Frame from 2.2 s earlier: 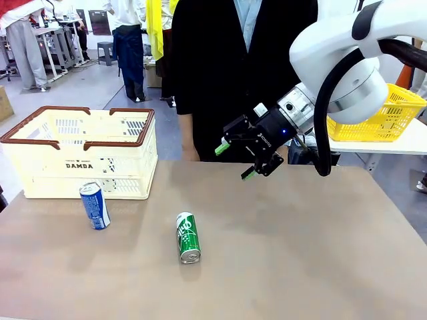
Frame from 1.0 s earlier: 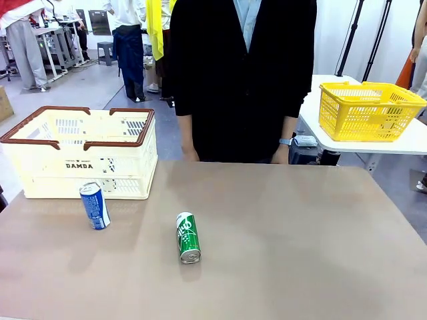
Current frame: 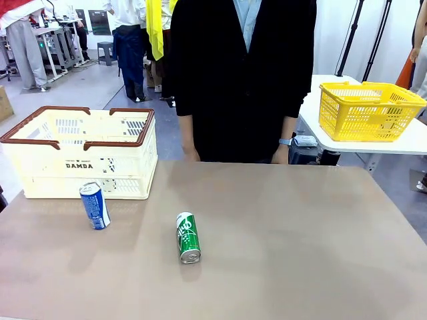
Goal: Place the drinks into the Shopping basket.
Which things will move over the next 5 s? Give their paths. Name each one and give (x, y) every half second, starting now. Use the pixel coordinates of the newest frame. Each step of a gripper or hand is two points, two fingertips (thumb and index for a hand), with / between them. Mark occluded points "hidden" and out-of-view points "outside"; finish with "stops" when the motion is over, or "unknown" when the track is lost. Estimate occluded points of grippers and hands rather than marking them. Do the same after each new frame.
green soda can: (188, 237) (188, 237) (188, 237) (188, 237) (188, 237) (188, 237) (188, 237) (188, 237) (188, 237) (191, 234) (193, 223)
green soda can: hidden hidden hidden hidden hidden hidden hidden (390, 98) (378, 62) (314, 88) (250, 118)
hand on the left: (199, 167)/(195, 176) (199, 167)/(195, 176) (199, 167)/(195, 176) outside outside outside outside outside (206, 166)/(202, 176) (225, 149)/(225, 160) (244, 124)/(253, 137)
hand on the right: (271, 167)/(276, 177) (270, 167)/(275, 177) (270, 166)/(275, 175) (271, 164)/(276, 173) (319, 115)/(317, 127) (370, 96)/(380, 97) (379, 105)/(393, 106) (385, 98)/(397, 92) (372, 52)/(387, 44) (312, 73)/(318, 77) (254, 102)/(248, 116)
robot's left gripper: outside (136, 154)/(93, 171) (209, 180)/(169, 187) (201, 204)/(164, 206) (202, 206)/(165, 208) (205, 236)/(170, 234) (203, 233)/(168, 239) (203, 235)/(170, 240) (205, 240)/(176, 244) (201, 242)/(185, 244) (205, 226)/(189, 229)

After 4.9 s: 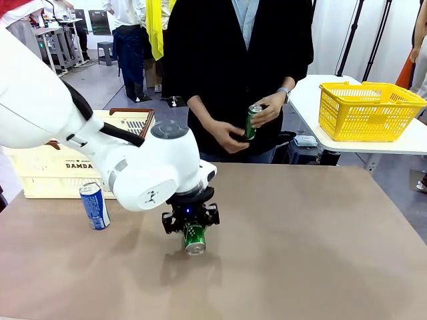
green soda can: (193, 231) (176, 182) (152, 162) (129, 142) (105, 122) (73, 110) (57, 110) (60, 118) (68, 129) (73, 139) (76, 148)
green soda can: (252, 122) (242, 101) (244, 100) (246, 100) (248, 100) (247, 101) (246, 102) stops
hand on the left: (244, 133)/(249, 145) (236, 95)/(246, 112) (238, 94)/(248, 112) (241, 93)/(249, 111) (243, 92)/(251, 111) (243, 92)/(250, 111) stops
hand on the right: (256, 105)/(251, 121) (254, 89)/(239, 95) (255, 91)/(238, 98) (256, 93)/(237, 102) (257, 95)/(235, 105) (256, 96)/(234, 107) (256, 97)/(232, 108) (255, 98)/(232, 108) (255, 98)/(232, 109) stops
robot's left gripper: (203, 234)/(187, 236) (196, 189)/(179, 191) (196, 188)/(178, 190) (193, 186)/(176, 187) (158, 156)/(143, 158) (90, 104)/(76, 108) (67, 121)/(52, 122) (75, 124)/(61, 125) (84, 138)/(72, 138) (86, 146)/(73, 147) (88, 159)/(76, 160)

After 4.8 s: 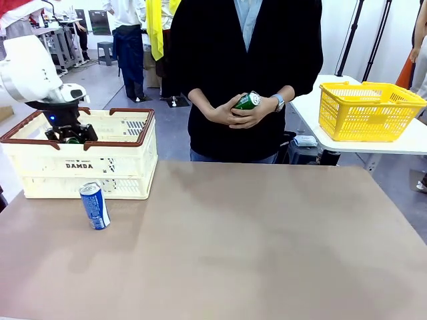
green soda can: (75, 145) (78, 153) (87, 175) (92, 177) (95, 177) (91, 177) (86, 177) stops
green soda can: (245, 103) (246, 106) (248, 109) (248, 109) (248, 109) (246, 109) (244, 109) (243, 109) (241, 110) (236, 109) (227, 117)
hand on the left: (242, 95)/(250, 114) (244, 97)/(252, 115) (244, 99)/(254, 115) (244, 100)/(255, 116) (244, 100)/(255, 116) (242, 99)/(253, 115) (240, 100)/(251, 116) (239, 100)/(250, 116) (238, 100)/(248, 116) (234, 99)/(244, 115) (227, 107)/(236, 123)
hand on the right: (255, 99)/(231, 110) (257, 99)/(232, 115) (257, 111)/(238, 129) (272, 165)/(276, 175) (270, 167)/(274, 177) stops
robot's left gripper: (88, 156)/(75, 156) (89, 159)/(77, 159) (93, 154)/(71, 155) (92, 136)/(66, 140) (52, 60)/(43, 83) outside outside outside outside outside (52, 160)/(24, 164)

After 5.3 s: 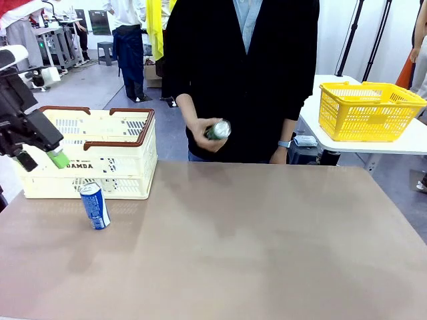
green soda can: (218, 131) (203, 160) (189, 188) (175, 217) stops
hand on the left: (222, 120)/(227, 139) (212, 150)/(206, 169) (202, 181)/(185, 199) (192, 211)/(164, 229) (217, 159)/(208, 169) (198, 154)/(195, 163) (171, 164)/(166, 174) (172, 164)/(167, 173) (170, 163)/(165, 173) (187, 164)/(183, 174) (212, 165)/(207, 175)
hand on the right: (269, 168)/(274, 177) (269, 168)/(274, 177) (269, 168)/(274, 177) (269, 167)/(274, 177) (265, 166)/(270, 176) (254, 166)/(259, 176) (248, 164)/(252, 174) (247, 164)/(252, 173) (251, 165)/(256, 175) (262, 165)/(267, 175) (280, 167)/(284, 177)
robot's left gripper: (63, 166)/(34, 168) (72, 168)/(41, 171) outside outside (18, 158)/outside (1, 165)/outside (60, 182)/(24, 193) (99, 200)/(64, 203) (103, 193)/(68, 196) (109, 194)/(77, 195) (109, 197)/(77, 197)

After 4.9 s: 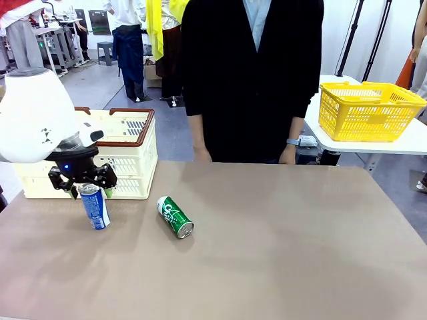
blue and white drink can: (95, 206) (95, 206) (93, 201) (82, 165) (82, 108) (115, 118) (121, 143) (119, 153) (120, 159) stops
hand on the left: (212, 165)/(207, 175) (211, 164)/(206, 175) (207, 164)/(202, 175) (202, 165)/(197, 175) (197, 166)/(193, 175) stops
robot's left gripper: (109, 196)/(77, 197) (104, 204)/(81, 204) (103, 204)/(83, 204) (89, 173)/(69, 172) (95, 80)/(75, 81) (126, 119)/(109, 120) (131, 142)/(115, 142) (129, 152)/(112, 152) (129, 151)/(108, 150) (130, 138)/(103, 139) (98, 95)/(70, 108)

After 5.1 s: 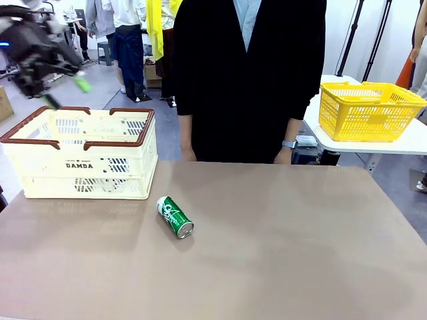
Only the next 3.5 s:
robot's left gripper: (78, 94)/(53, 111) outside outside outside outside outside (129, 145)/(82, 159) (192, 185)/(152, 191)

